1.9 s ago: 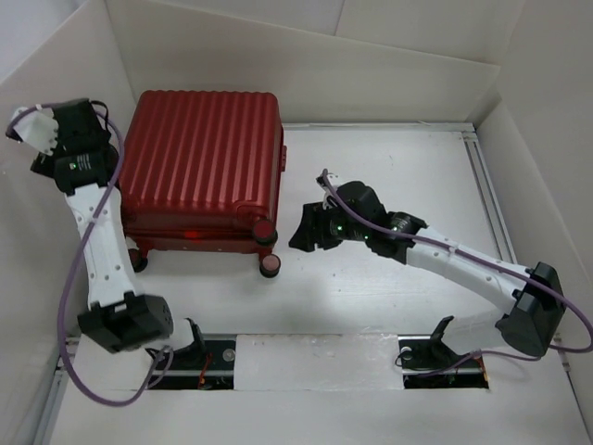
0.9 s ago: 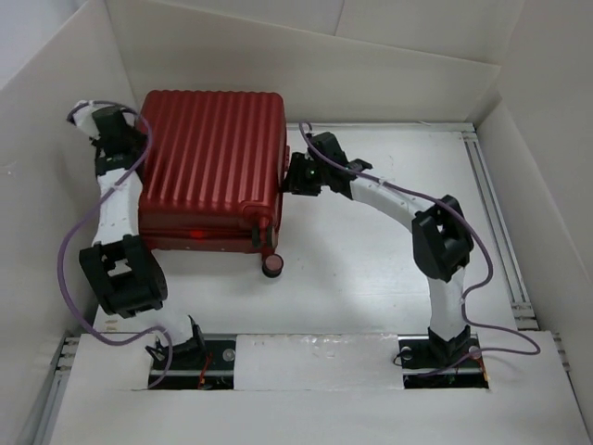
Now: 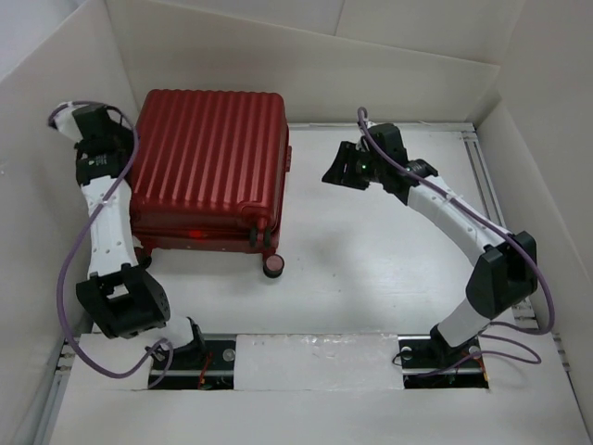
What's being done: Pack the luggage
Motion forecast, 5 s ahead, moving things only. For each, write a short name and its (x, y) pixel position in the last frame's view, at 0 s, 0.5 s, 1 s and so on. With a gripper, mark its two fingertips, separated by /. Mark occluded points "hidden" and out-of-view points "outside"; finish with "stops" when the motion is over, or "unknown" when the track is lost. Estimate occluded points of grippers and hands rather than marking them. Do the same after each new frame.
red ribbed suitcase: (208, 172) (218, 172) (239, 174) (311, 181) (343, 184) (345, 188) (345, 191) (345, 191) (343, 190) (330, 193) (318, 201)
robot's left gripper: (124, 147)/(132, 135) (108, 169)/(116, 158) (158, 162)/(166, 153) (224, 167)/(234, 160) (272, 234)/(284, 231) (238, 249)/(276, 243) (204, 139)/(229, 116) (238, 127)/(252, 112) (272, 141)/(285, 130) (249, 182)/(262, 172) (225, 241)/(246, 233)
robot's right gripper: (323, 179)/(336, 182) (323, 191)/(335, 192) (318, 166)/(338, 175) (382, 172)/(403, 186) (404, 135)/(423, 150) (380, 84)/(403, 96) (421, 124)/(438, 136) (470, 207)/(470, 207) (441, 216)/(441, 216) (419, 182)/(419, 182) (376, 149)/(382, 153)

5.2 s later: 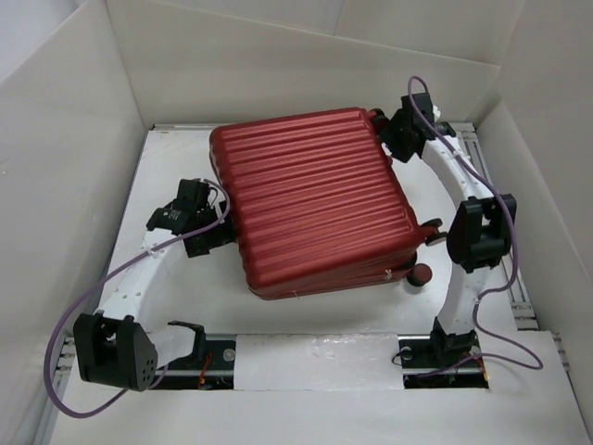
red ribbed suitcase: (316, 204) (331, 211) (330, 211) (325, 208) (328, 195) (333, 190) (334, 190) (334, 190) (334, 190) (334, 190) (338, 186)
robot's left gripper: (212, 249)/(240, 239) (205, 160)/(235, 146) (230, 231)/(233, 230) (242, 257)/(245, 256) (267, 268)/(270, 267) (263, 235)/(270, 233) (242, 246)/(254, 239) (257, 248)/(265, 240) (264, 243)/(272, 237) (268, 244)/(273, 241) (278, 243)/(283, 242)
robot's right gripper: (375, 143)/(390, 154) (405, 167)/(424, 188) (421, 218)/(424, 221) (386, 206)/(387, 207) (369, 128)/(378, 136) (380, 126)/(394, 134) (371, 250)/(371, 249) (353, 279)/(359, 277) (341, 277)/(349, 274) (341, 269)/(349, 266) (342, 264)/(342, 264)

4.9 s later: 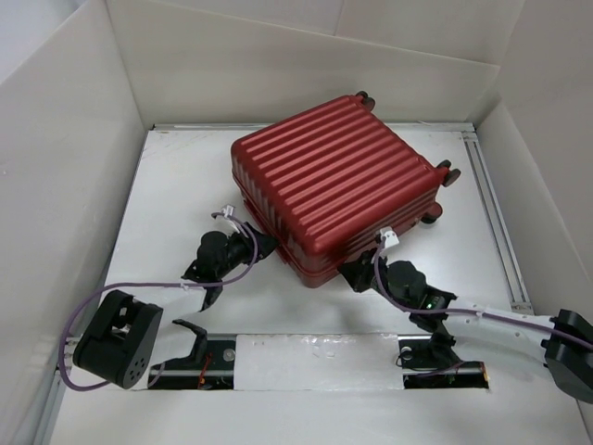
red ribbed suitcase: (335, 186) (350, 185) (359, 184) (359, 189) (359, 194) (359, 199) stops
robot's left gripper: (272, 243)/(280, 241) (297, 247)/(303, 245) (300, 241)/(306, 239) (301, 244)/(307, 242) (302, 257)/(310, 258) (313, 283)/(323, 289) (329, 287)/(344, 297) (333, 287)/(343, 294) (335, 285)/(354, 299) (341, 287)/(349, 293) (342, 290)/(345, 292)
robot's right gripper: (338, 265)/(338, 265) (358, 265)/(358, 265) (325, 283)/(325, 283) (296, 279)/(310, 277) (285, 295)/(314, 287) (375, 204)/(377, 205) (359, 192)/(359, 192) (353, 192)/(353, 192) stops

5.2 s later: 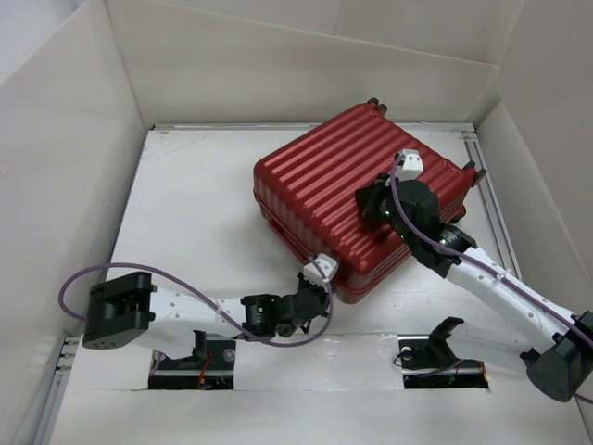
red ribbed suitcase: (359, 199) (358, 198) (358, 198) (358, 198) (357, 198) (334, 185) (317, 177) (310, 174) (304, 171) stops
robot's left gripper: (333, 283)/(336, 284) (295, 253)/(298, 253) (225, 208)/(227, 207) (229, 164)/(244, 148) (252, 164)/(261, 153) (252, 194)/(259, 185) (255, 231)/(268, 226) (255, 232)/(263, 230) (258, 244)/(267, 241) (262, 246)/(272, 243) (264, 246)/(273, 243)
robot's right gripper: (359, 192)/(359, 192) (372, 193)/(372, 193) (373, 195)/(373, 195) (429, 179)/(458, 196) (483, 186)/(490, 196) (420, 169)/(426, 175) (316, 120)/(341, 122) (371, 229)/(372, 229) (359, 238)/(368, 238) (353, 226)/(362, 225) (354, 221)/(354, 221)

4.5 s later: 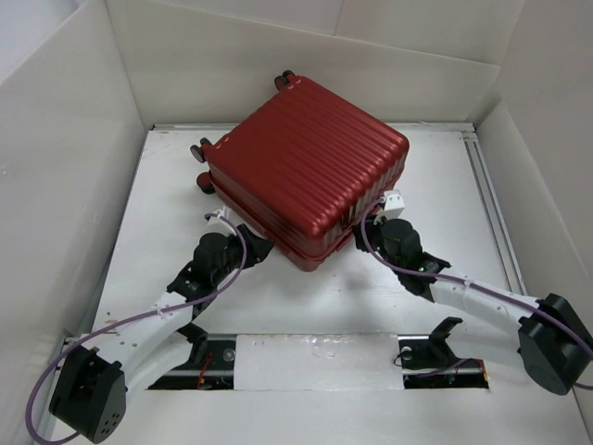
robot's left gripper: (262, 246)/(272, 243) (264, 246)/(273, 243) (275, 250)/(282, 249) (292, 265)/(298, 264) (288, 267)/(294, 266) (265, 239)/(274, 238) (281, 258)/(290, 261) (289, 262)/(299, 266) (296, 262)/(299, 263) (286, 257)/(289, 258) (261, 237)/(263, 236)
robot's right gripper: (353, 226)/(362, 225) (354, 221)/(354, 221) (349, 233)/(349, 233) (316, 274)/(316, 274) (288, 271)/(288, 271) (264, 300)/(293, 291) (340, 232)/(365, 234) (328, 216)/(353, 214) (309, 207)/(326, 203) (295, 197)/(309, 192) (297, 194)/(307, 190)

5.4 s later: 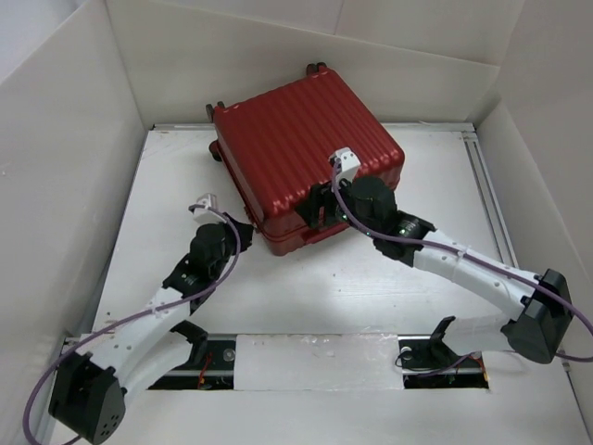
red ribbed suitcase: (305, 159) (305, 159) (305, 159) (305, 159) (305, 159) (315, 166) (315, 165) (314, 161) (329, 166) stops
robot's left gripper: (248, 225)/(250, 224) (243, 225)/(245, 224) (245, 230)/(255, 227) (248, 231)/(256, 229) (249, 233)/(261, 231) (261, 250)/(274, 252) (261, 239)/(273, 242) (261, 238)/(273, 240) (276, 247)/(291, 251) (287, 246)/(306, 251) (285, 238)/(305, 241)
robot's right gripper: (297, 205)/(316, 196) (339, 218)/(357, 217) (349, 215)/(361, 224) (347, 214)/(355, 223) (349, 216)/(353, 222) (389, 218)/(389, 218) (366, 223)/(377, 232) (363, 216)/(364, 217) (411, 214)/(411, 215) (401, 224)/(408, 232) (382, 213)/(392, 220)

